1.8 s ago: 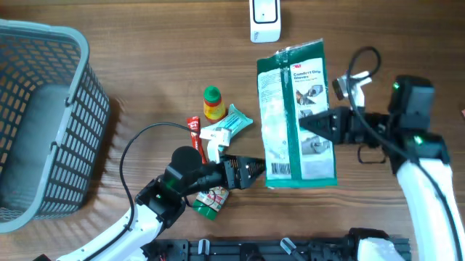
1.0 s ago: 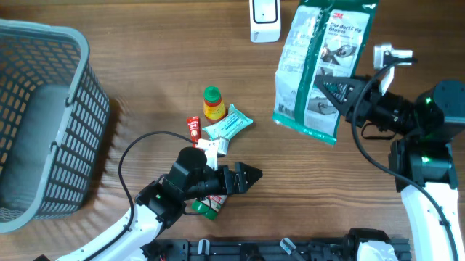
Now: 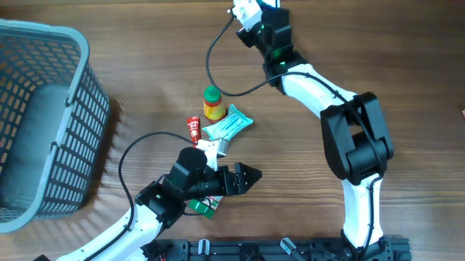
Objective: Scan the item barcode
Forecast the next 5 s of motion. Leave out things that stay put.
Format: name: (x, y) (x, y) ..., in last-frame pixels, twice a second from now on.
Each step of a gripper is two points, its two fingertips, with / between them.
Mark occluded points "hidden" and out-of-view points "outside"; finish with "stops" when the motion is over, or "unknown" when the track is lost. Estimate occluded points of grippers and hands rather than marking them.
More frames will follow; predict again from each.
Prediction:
red sauce bottle with green cap: (214, 105) (214, 105) (214, 105) (214, 105) (214, 105) (214, 105) (214, 105) (214, 105) (214, 105) (246, 112) (259, 114)
small jar with green lid: (207, 199) (207, 199) (207, 199) (197, 197) (186, 193) (179, 188) stops
robot's left gripper: (239, 176)/(261, 174) (239, 176)/(261, 174) (239, 176)/(261, 174) (239, 176)/(261, 174) (224, 199)/(249, 194) (152, 180)/(194, 174) (132, 227)/(170, 203) stops
robot's right gripper: (246, 5)/(246, 5) outside outside outside (371, 40)/(400, 71) (326, 82)/(358, 105) (245, 114)/(278, 121) (200, 97)/(233, 87) (203, 94)/(220, 88) (225, 89)/(240, 83) (263, 103)/(278, 101)

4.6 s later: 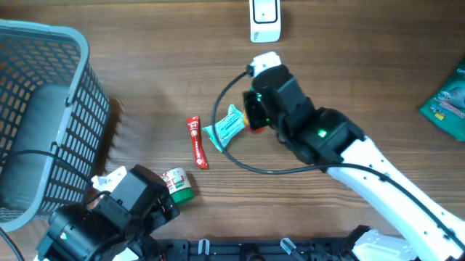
red sauce bottle with green cap: (254, 114) (260, 114) (266, 114) (270, 115) (270, 115) (270, 115) (267, 115) (255, 127) (257, 127) (262, 128) (263, 132)
robot's right gripper: (248, 95)/(264, 90) (263, 101)/(279, 100) (294, 122)/(310, 158) (278, 107)/(281, 145) (260, 115)/(293, 114) (263, 134)/(301, 135) (245, 113)/(277, 103) (246, 115)/(261, 108) (233, 145)/(241, 127) (250, 132)/(259, 113) (253, 136)/(269, 113)

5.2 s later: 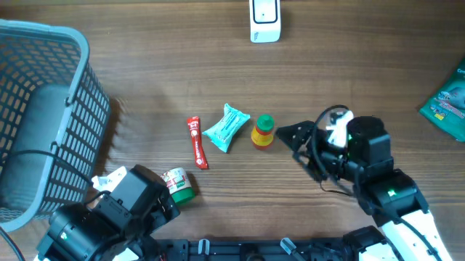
red sauce bottle with green cap: (263, 133) (263, 133) (261, 138) (286, 149) (301, 174) (299, 169) (298, 164) (297, 162) (297, 162) (290, 161) (290, 160)
robot's right gripper: (277, 131)/(293, 152) (267, 110)/(263, 146) (250, 132)/(253, 148) (275, 151)/(292, 158) (290, 185)/(309, 189) (278, 135)/(314, 141) (341, 86)/(379, 116) (334, 108)/(355, 142) (295, 140)/(322, 164) (279, 154)/(305, 177) (277, 165)/(294, 177)

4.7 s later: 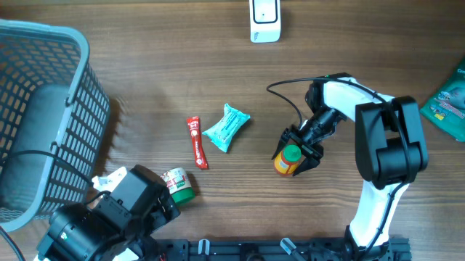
red sauce bottle with green cap: (287, 161) (291, 157) (290, 151) (287, 133) (278, 70) (269, 7) (324, 19) (423, 51) (440, 82) (438, 94) (438, 94)
robot's right gripper: (274, 159)/(293, 174) (277, 158)/(294, 170) (256, 149)/(270, 167) (279, 116)/(296, 129) (289, 25)/(302, 38) outside outside/(321, 10) (451, 47)/(461, 64) (440, 81)/(462, 102) (437, 21)/(462, 57) (231, 103)/(256, 110)

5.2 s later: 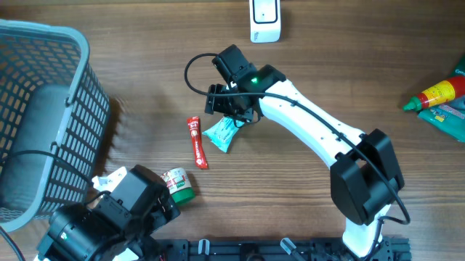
teal wipes packet: (227, 128) (259, 133) (261, 131) (263, 130) (265, 129) (266, 128) (227, 139) (213, 138) (221, 104) (227, 79) hidden
robot's right gripper: (207, 107)/(231, 113) (240, 126)/(265, 125) (214, 128)/(223, 126) (260, 151)/(261, 151) (250, 134)/(262, 130) (262, 134)/(272, 131) (225, 140)/(226, 139) (214, 134)/(214, 135) (225, 129)/(226, 130) (228, 44)/(228, 44) outside

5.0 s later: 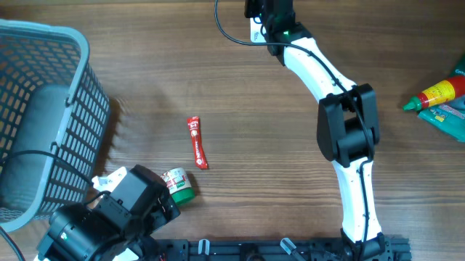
teal wipes packet: hidden hidden (452, 120) (456, 134) (459, 146) stops
red stick sachet: (197, 143) (197, 143) (197, 143) (197, 143) (201, 142) (219, 138) (237, 134) (241, 140) (235, 153) (247, 146) (243, 122)
robot's right gripper: outside outside outside (453, 84)/(463, 121) (223, 109)/(252, 110) (186, 144)/(207, 138) (227, 140)/(227, 140) (244, 161)/(245, 161) (232, 158)/(232, 158) (244, 145)/(244, 146) (254, 146)/(254, 146)

